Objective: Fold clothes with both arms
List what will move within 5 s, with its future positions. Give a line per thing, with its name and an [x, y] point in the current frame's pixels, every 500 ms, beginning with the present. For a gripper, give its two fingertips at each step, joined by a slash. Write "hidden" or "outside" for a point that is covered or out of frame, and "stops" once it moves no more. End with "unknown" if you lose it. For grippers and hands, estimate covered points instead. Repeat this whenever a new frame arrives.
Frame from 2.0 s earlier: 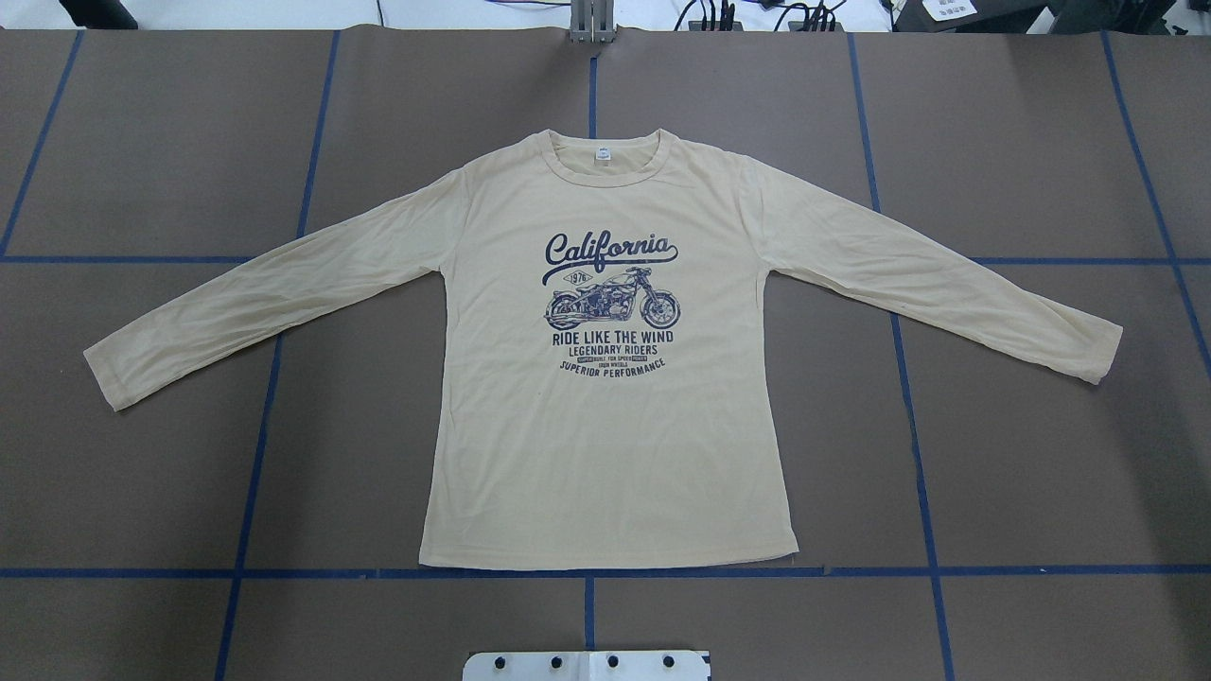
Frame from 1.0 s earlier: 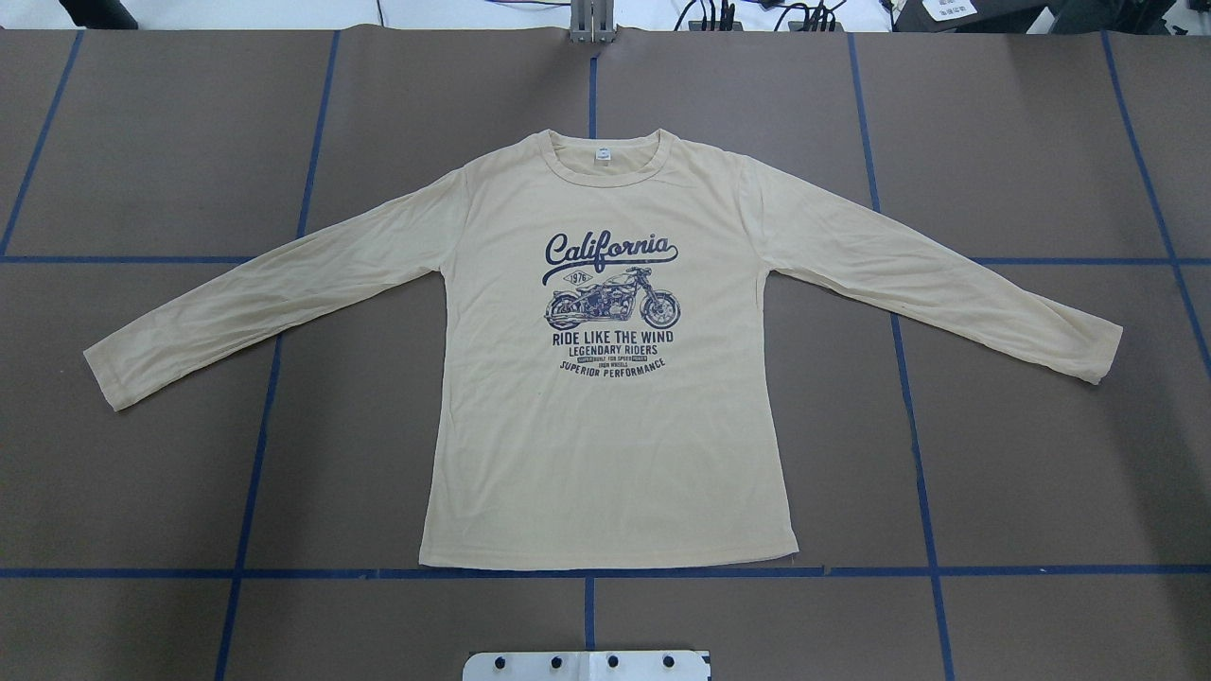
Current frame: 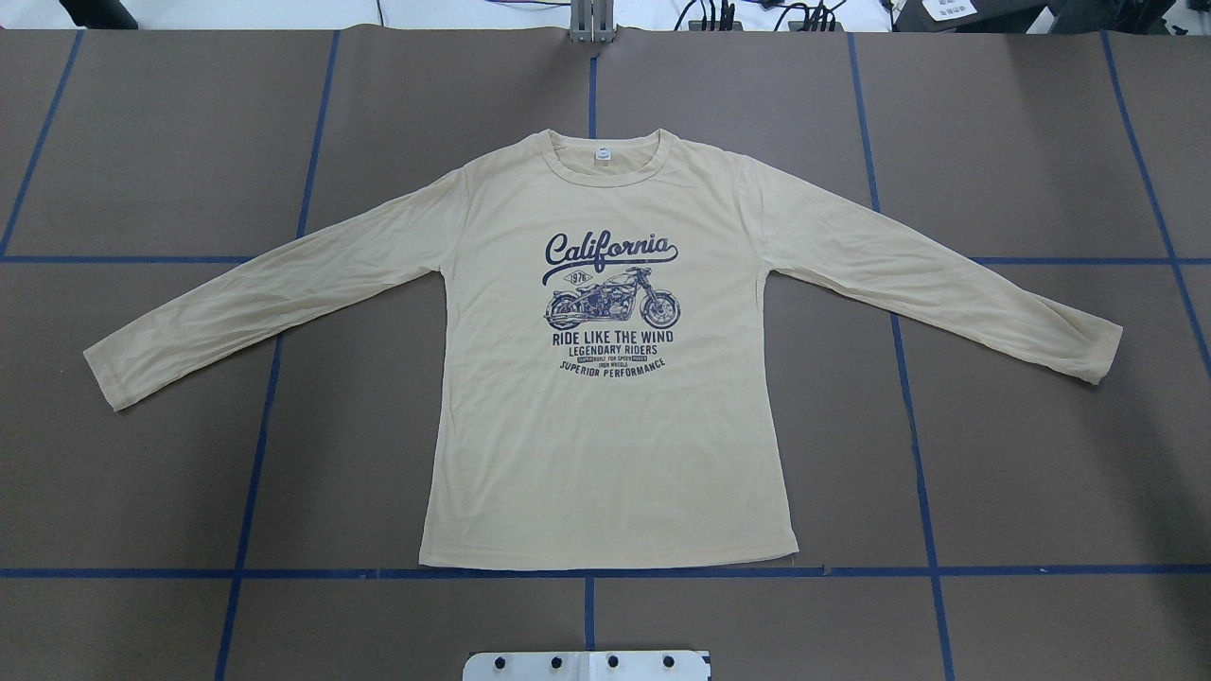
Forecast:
robot's right gripper: outside outside outside [1182, 288]/outside [1121, 312]/[1180, 308] [1103, 325]/[1156, 320] [1093, 333]/[1137, 328] [1082, 332]/[1121, 327] [1097, 327]/[1100, 327] [1079, 297]/[1081, 297] [991, 202]/[992, 202]

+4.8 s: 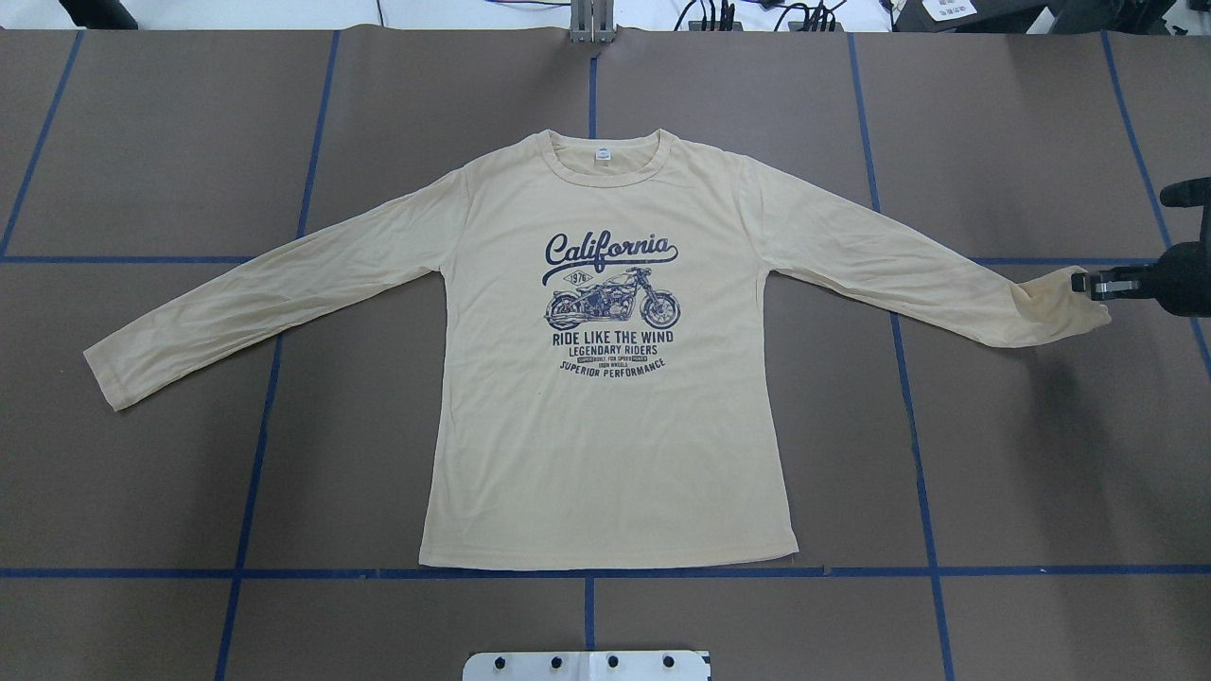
cream long-sleeve shirt: [605, 339] [585, 339] [575, 341] [568, 343] stops
robot's left gripper: outside outside outside outside outside outside outside outside/[37, 228] [21, 254]/[81, 285] [44, 299]/[98, 315] [75, 325]/[110, 331]
robot's right gripper: [1052, 252]/[1053, 252] [850, 164]/[852, 164] [672, 109]/[673, 110] [541, 128]/[542, 129] [474, 156]/[480, 158] [405, 128]/[471, 158] [517, 115]/[594, 134] [742, 150]/[827, 154] [991, 217]/[1078, 203] [1203, 276]/outside outside

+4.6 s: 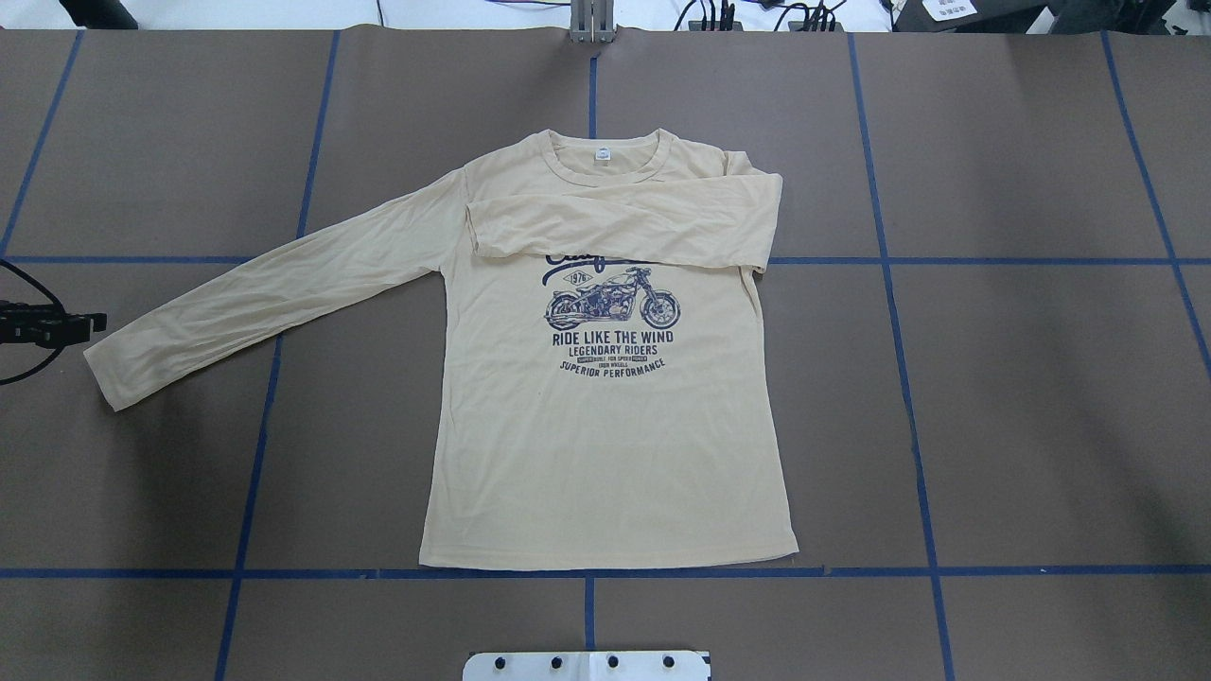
cream long-sleeve shirt: [564, 344] [564, 344] [564, 344] [564, 344] [564, 344] [566, 344] [567, 344] [569, 344] [579, 347] [590, 349] [601, 352]
robot's left gripper: [61, 311]/[103, 321] [76, 329]/[111, 335] [77, 338]/[111, 344] [80, 344]/[112, 351] [81, 347]/[109, 353] [94, 351]/[106, 354] [96, 359]/[96, 359] [140, 339]/[140, 339] [281, 242]/[282, 242] [443, 177]/[443, 177] [617, 154]/[618, 154]

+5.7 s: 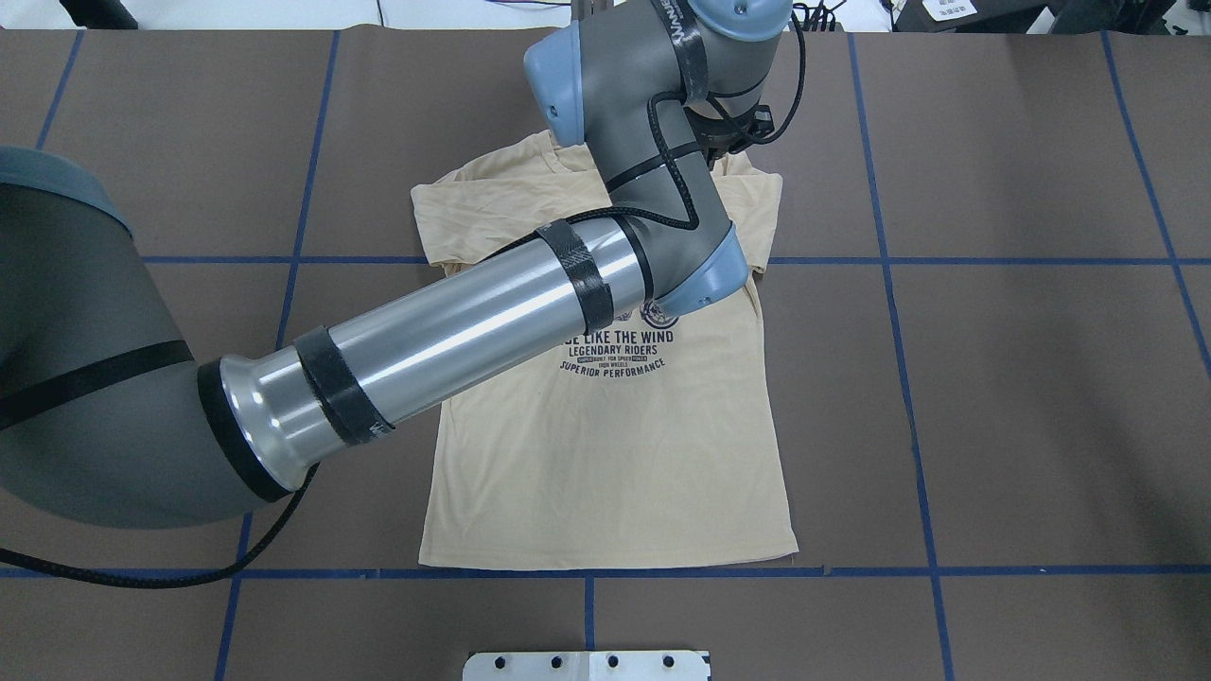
robot's left gripper: [706, 171]/[722, 169] [692, 172]/[768, 164] [586, 206]/[661, 216] [445, 261]/[517, 284] [367, 358]/[439, 379] [394, 492]/[467, 506] [399, 521]/[458, 532] [413, 536]/[452, 543] [416, 548]/[450, 552] [423, 551]/[444, 554] [435, 551]/[437, 551]
robot's right gripper: outside outside [1166, 268]/outside [1018, 323]/[1099, 324] [895, 426]/[976, 435] [859, 481]/[940, 488] [856, 486]/[937, 492] stops

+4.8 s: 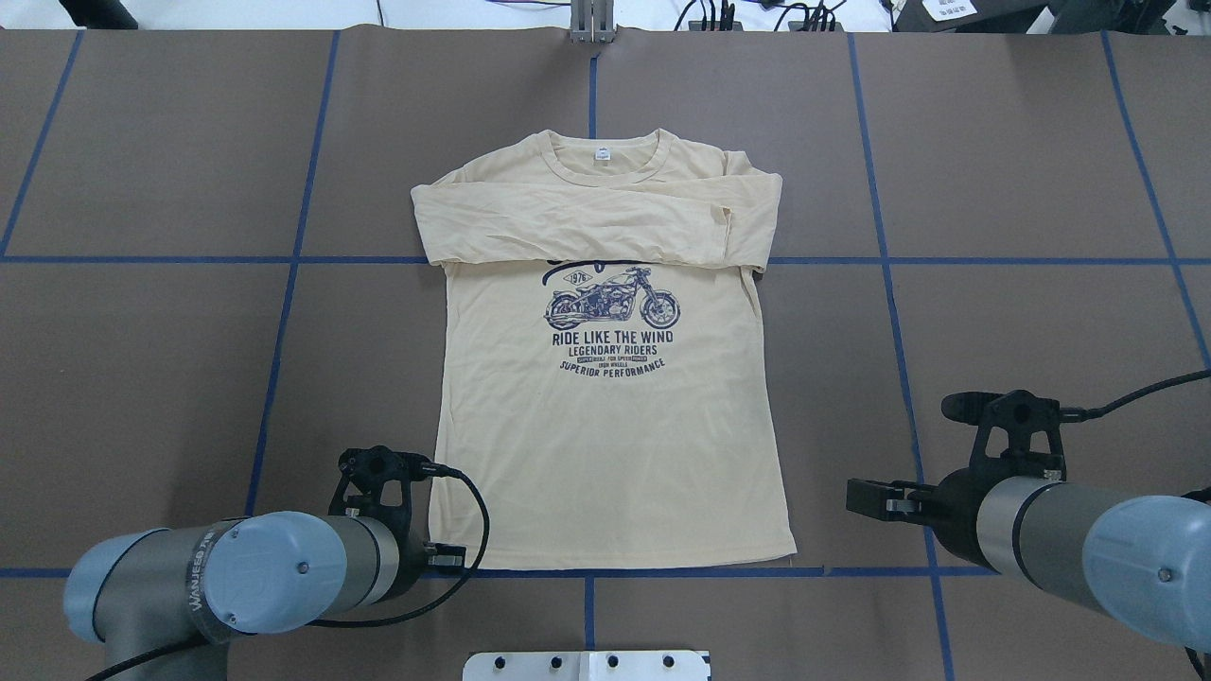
cream long-sleeve shirt: [605, 352] [605, 352] [605, 352] [605, 352] [605, 352] [605, 352] [605, 352] [605, 352] [605, 358] [600, 454] [596, 483]
robot's left gripper: [435, 552]/[436, 552] [437, 551]/[438, 551] [440, 550]/[441, 551] [441, 550]/[442, 551] [441, 551]/[443, 551] [441, 550]/[442, 551] [441, 550]/[443, 550] [443, 549]/[444, 549] [446, 554]/[448, 554] [416, 662]/[418, 663] outside
robot's right gripper: [855, 489]/[936, 495] [825, 492]/[904, 502] [781, 513]/[852, 523] [768, 535]/[806, 540] [769, 531]/[804, 535] [768, 532]/[802, 535] [765, 536]/[793, 539] [771, 537]/[779, 538] [772, 528]/[774, 528] [794, 616]/[796, 616] [810, 609]/[813, 609]

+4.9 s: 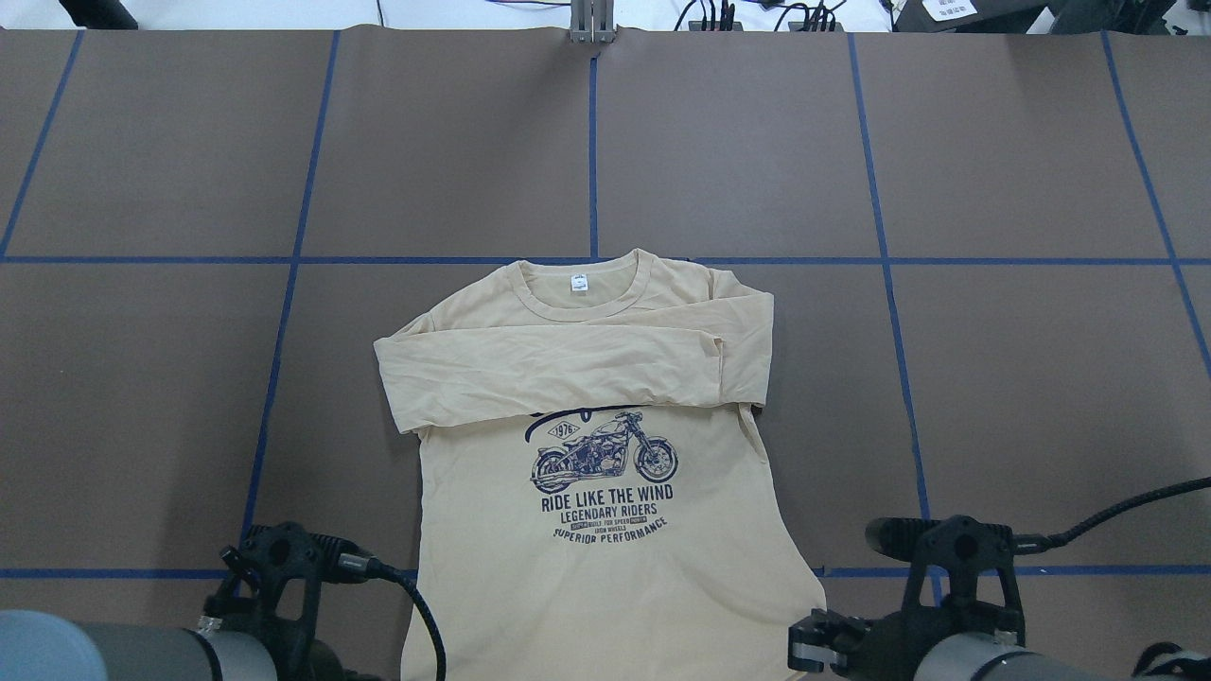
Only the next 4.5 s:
cream long-sleeve shirt: [598, 492] [586, 440] [585, 405] [585, 387] [585, 375] stops
robot's left gripper: outside [429, 551]/[430, 551] [394, 409]/[395, 409] [408, 332]/[410, 332] [422, 298]/[423, 298] [408, 277]/[409, 277] [385, 251]/[410, 254] [339, 250]/[412, 265] [328, 347]/[396, 359] [376, 454]/[429, 457]
robot's right gripper: [816, 625]/[819, 625] [749, 483]/[751, 483] [749, 363]/[752, 364] [746, 290]/[748, 291] [724, 258]/[726, 259] [713, 240]/[727, 244] [707, 225]/[753, 238] [718, 221]/[791, 233] [790, 248]/[860, 253] [833, 248]/[901, 251]

